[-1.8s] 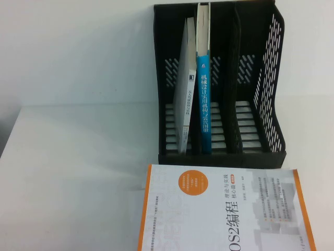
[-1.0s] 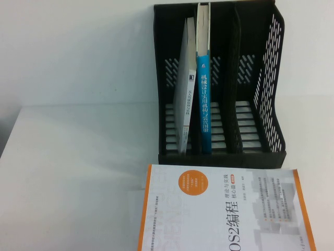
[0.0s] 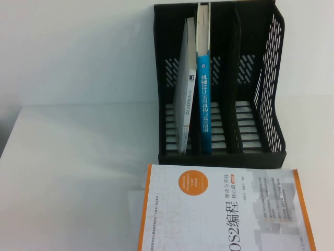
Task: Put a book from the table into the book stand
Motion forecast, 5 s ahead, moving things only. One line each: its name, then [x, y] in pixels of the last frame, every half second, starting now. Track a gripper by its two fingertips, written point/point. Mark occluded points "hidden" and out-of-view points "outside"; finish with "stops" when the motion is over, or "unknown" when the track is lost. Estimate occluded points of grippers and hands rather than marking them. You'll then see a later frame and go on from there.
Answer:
white book with orange edges: [226, 221] [226, 221] [226, 221] [226, 221] [226, 221] [223, 221] [209, 221] [194, 221] [194, 221] [194, 221] [191, 220]
left gripper: outside outside outside outside [79, 207]/[74, 225] [108, 200]/[104, 203] [103, 202]/[99, 206] [98, 205]/[94, 209] [118, 210]/[105, 223] [134, 216]/[116, 234] [131, 217]/[121, 223]
right gripper: outside outside outside outside [326, 192]/[327, 196] [307, 205]/[309, 210] [288, 208]/[290, 212] [269, 210]/[271, 214] [269, 210]/[271, 214] [269, 210]/[271, 214] [275, 205]/[277, 209]

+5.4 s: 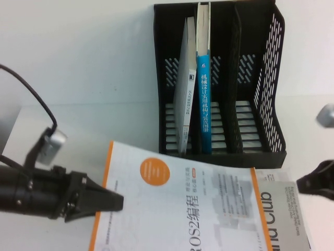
white book with orange edges: [180, 214] [135, 93] [187, 73] [231, 60] [240, 67] [242, 75] [242, 79] [241, 80] [246, 79] [257, 79] [267, 80]
left gripper: [123, 203]/[115, 207] [91, 73]/[85, 78] [157, 23]/[148, 29] [224, 13]/[214, 17] [237, 21]/[227, 24] [245, 28]/[235, 29] [250, 31]/[236, 31] [253, 31]/[233, 31] [260, 22]/[226, 23] outside outside
right gripper: [297, 185]/[299, 189] [328, 188]/[330, 193] outside outside outside outside outside outside outside outside outside

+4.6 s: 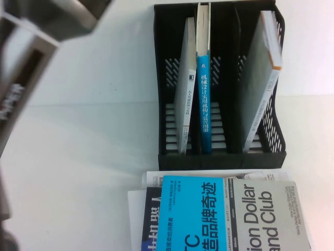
white book with orange edges: [258, 79] [269, 81] stops
left gripper: outside outside outside [128, 121]/[133, 165] [115, 140]/[116, 188] outside outside outside outside outside outside

